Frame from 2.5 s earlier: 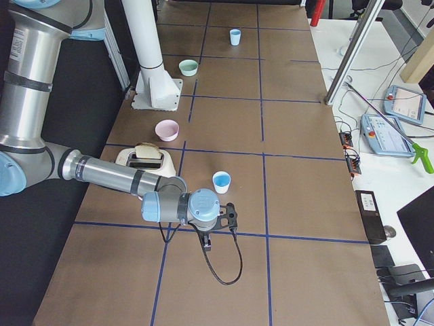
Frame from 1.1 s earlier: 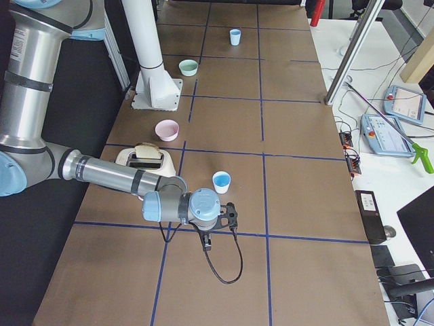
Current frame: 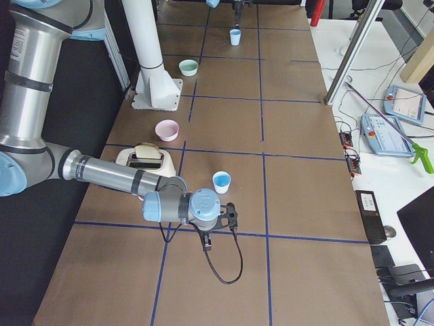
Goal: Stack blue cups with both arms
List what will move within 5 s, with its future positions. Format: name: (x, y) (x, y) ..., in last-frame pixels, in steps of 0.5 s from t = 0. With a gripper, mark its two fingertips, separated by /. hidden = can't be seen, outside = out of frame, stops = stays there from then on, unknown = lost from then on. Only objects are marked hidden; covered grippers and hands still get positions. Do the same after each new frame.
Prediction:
light blue cup: (235, 37) (235, 37) (236, 38) (239, 41) (241, 43) (239, 64) (236, 87) (234, 90) stops
left gripper: (207, 250)/(207, 247) (207, 250)/(207, 247) (207, 250)/(207, 247) (207, 250)/(207, 247) (207, 250)/(207, 247) (207, 250)/(207, 247) (208, 250)/(208, 246) (209, 250)/(209, 246) (210, 248)/(210, 245) (216, 238)/(216, 235) (222, 229)/(222, 225)
right gripper: (237, 27)/(237, 24) (235, 31)/(235, 28) (234, 35)/(234, 32) (238, 37)/(238, 34) (242, 39)/(242, 36) (240, 60)/(240, 57) (236, 83)/(236, 79) (234, 83)/(234, 80) (233, 84)/(233, 80) outside outside

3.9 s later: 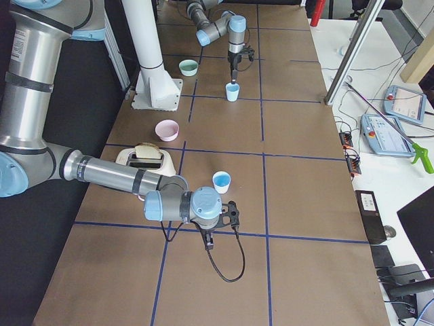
light blue cup: (221, 182) hidden hidden hidden (221, 182) (221, 182) (221, 182) (221, 182) (222, 177) (232, 140) (241, 103)
left gripper: (210, 249)/(210, 246) (215, 240)/(215, 236) (221, 230)/(221, 227) (225, 217)/(225, 214) (226, 202)/(226, 198) (222, 198)/(223, 196) (219, 199)/(221, 197) (218, 196)/(222, 195) (220, 186)/(225, 186) (228, 146)/(232, 146) (236, 106)/(239, 107)

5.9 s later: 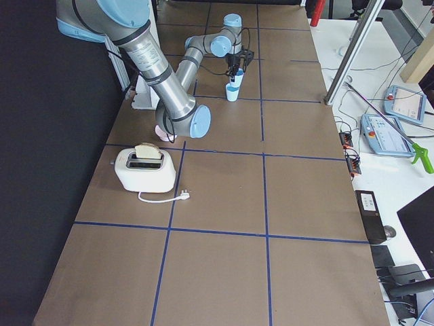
light blue cup: (237, 77) (235, 82) (234, 86) (233, 90) stops
left gripper: (231, 79)/(233, 81) (235, 88)/(237, 89) (239, 96)/(241, 97) (240, 113)/(242, 113) (227, 166)/(228, 165) (215, 219)/(215, 217) (210, 238)/(210, 235) (208, 239)/(208, 236) stops

